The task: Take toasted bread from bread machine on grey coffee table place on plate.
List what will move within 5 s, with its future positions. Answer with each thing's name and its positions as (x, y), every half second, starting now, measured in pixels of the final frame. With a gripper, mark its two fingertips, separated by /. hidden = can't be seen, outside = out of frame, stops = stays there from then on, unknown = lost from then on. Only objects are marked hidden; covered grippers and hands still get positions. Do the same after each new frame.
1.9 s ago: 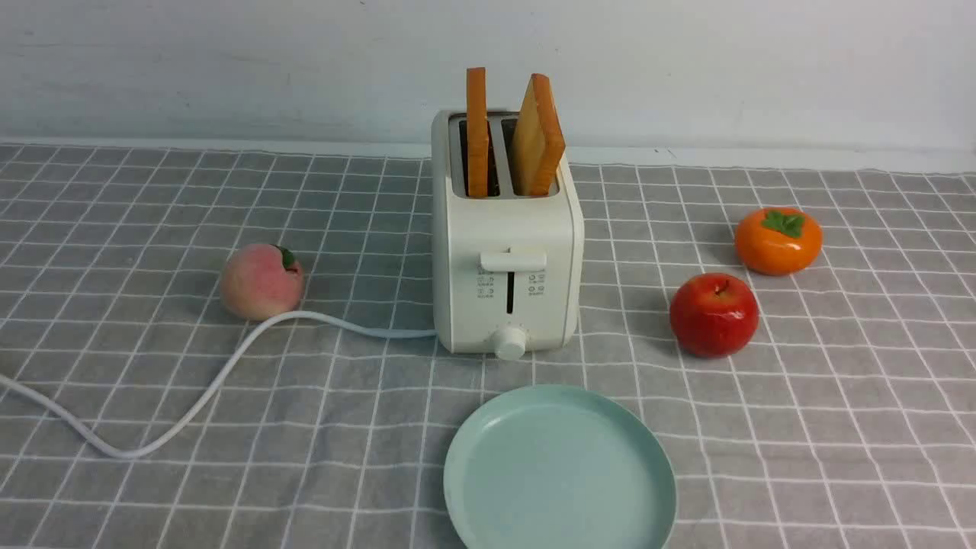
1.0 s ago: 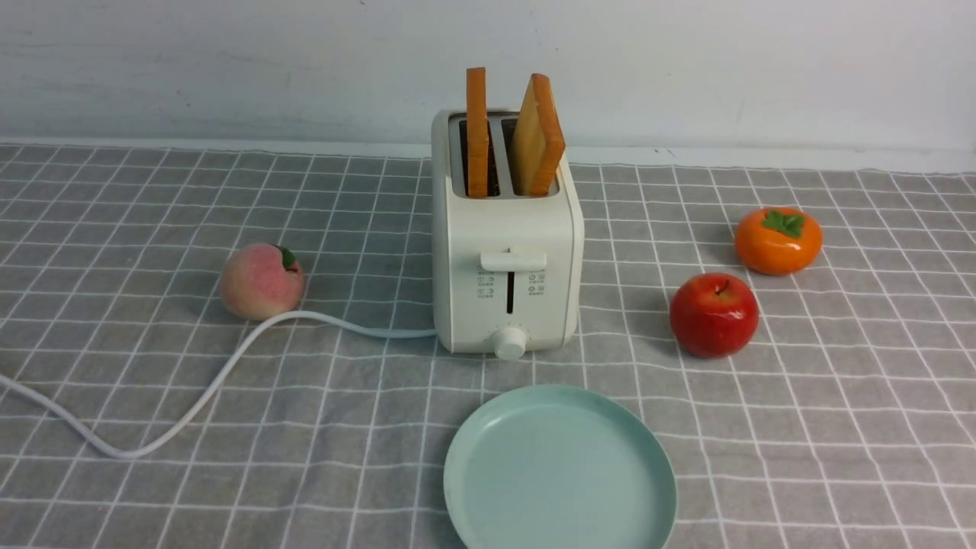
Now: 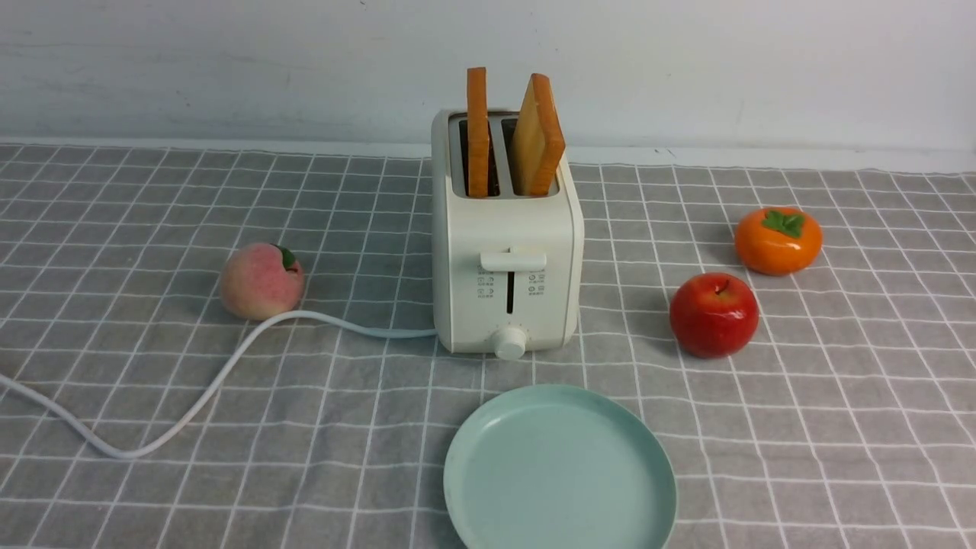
toast slice: (537, 143) (537, 143) (537, 143) (537, 143) (537, 143) (537, 143) (537, 143) (537, 143) (537, 143) (568, 113) (702, 56)
robot's left gripper: outside outside outside outside outside (19, 243)/(58, 225) (216, 225)/(253, 218) (285, 261)/(321, 257) (291, 260)/(327, 256) (301, 260)/(336, 253) (302, 260)/(337, 253)
robot's right gripper: outside outside outside outside outside outside (929, 251)/(969, 255) (632, 129)/(673, 140) (541, 108)/(578, 120) (538, 122)/(546, 125) outside

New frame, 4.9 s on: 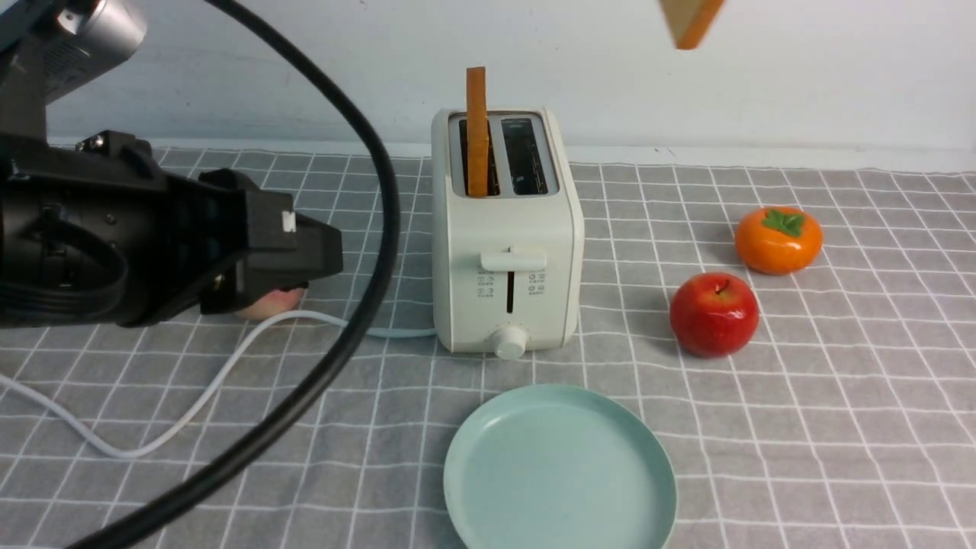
toast slice: (691, 3) (745, 267) (532, 430) (567, 461) (560, 476) stops
toast slice: (477, 140) (477, 140) (477, 140) (477, 140) (477, 140) (477, 140) (477, 140) (477, 140) (479, 140) (411, 85) (463, 261)
robot's left gripper: (302, 260)/(337, 253) (300, 257)/(336, 250) (301, 257)/(336, 250) (301, 278)/(337, 273) (311, 175)/(345, 167) (363, 111)/(403, 106) (430, 76)/(505, 67) (462, 114)/(535, 121) (462, 131)/(524, 137) (445, 46)/(456, 47) (393, 221)/(407, 221)
robot's right gripper: outside (851, 202)/(860, 206) (564, 375)/(570, 380) (597, 330)/(646, 354) (859, 207)/(902, 205) outside (948, 330)/outside (937, 347)/outside (936, 348)/outside (941, 339)/outside (928, 355)/(974, 306)

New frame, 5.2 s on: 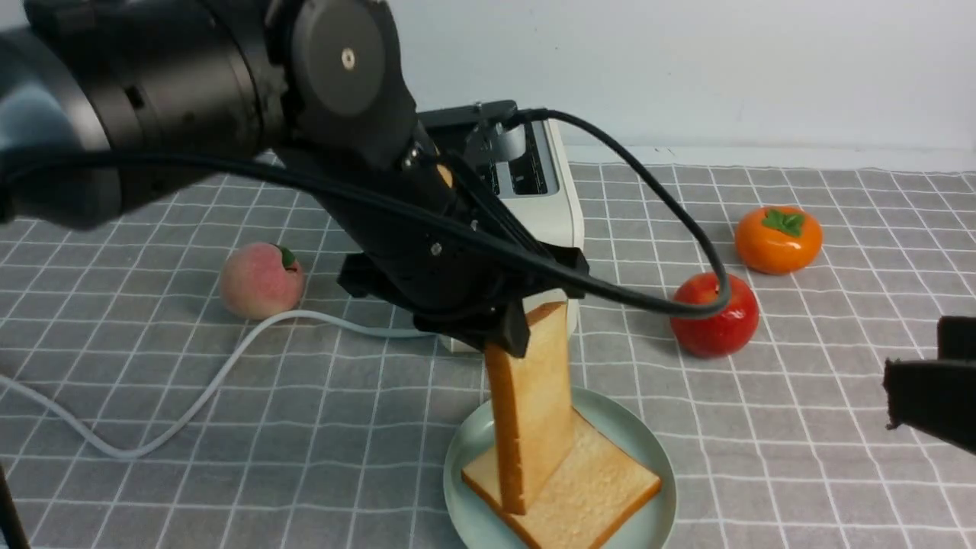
toast slice: (560, 476) (574, 477) (587, 477) stops
toast slice: (529, 403) (578, 425) (563, 422) (548, 436) (534, 450) stops
pale green plate: (560, 474) (574, 473) (587, 469) stops
robot's left gripper: (503, 341)/(516, 341) (548, 377)/(559, 375) (474, 374)/(546, 368) (304, 351)/(375, 348) (99, 467)/(99, 467) outside outside outside outside outside outside
robot's right gripper: (891, 386)/(934, 344) (881, 393)/(924, 353) (894, 343)/(921, 324) (974, 371)/(974, 371) (970, 498)/(970, 498) (955, 521)/(957, 521) (956, 517)/(959, 517) (954, 519)/(960, 518) (947, 526)/(956, 525) (941, 536)/(952, 535) (939, 538)/(953, 537)

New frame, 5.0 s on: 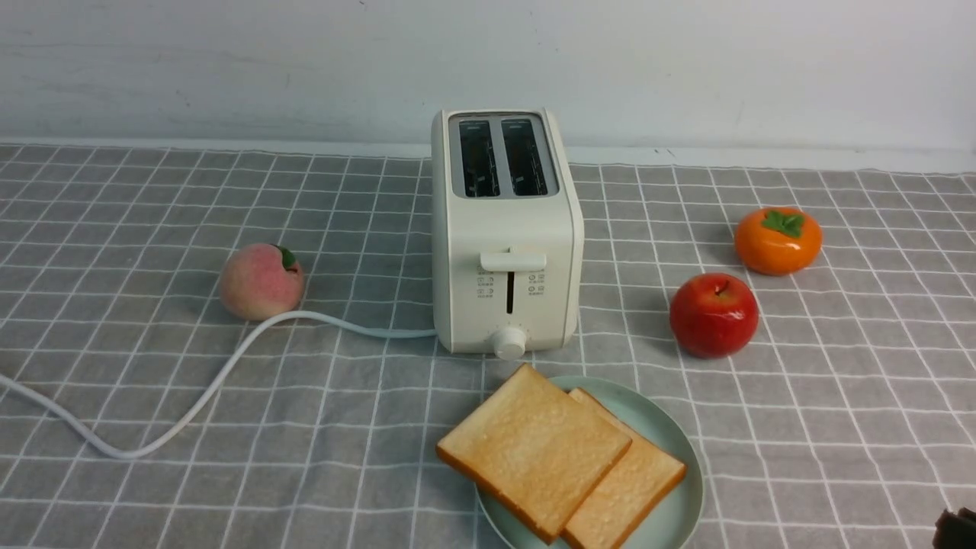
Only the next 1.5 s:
robot's right gripper: (939, 538)/(953, 537) outside outside outside

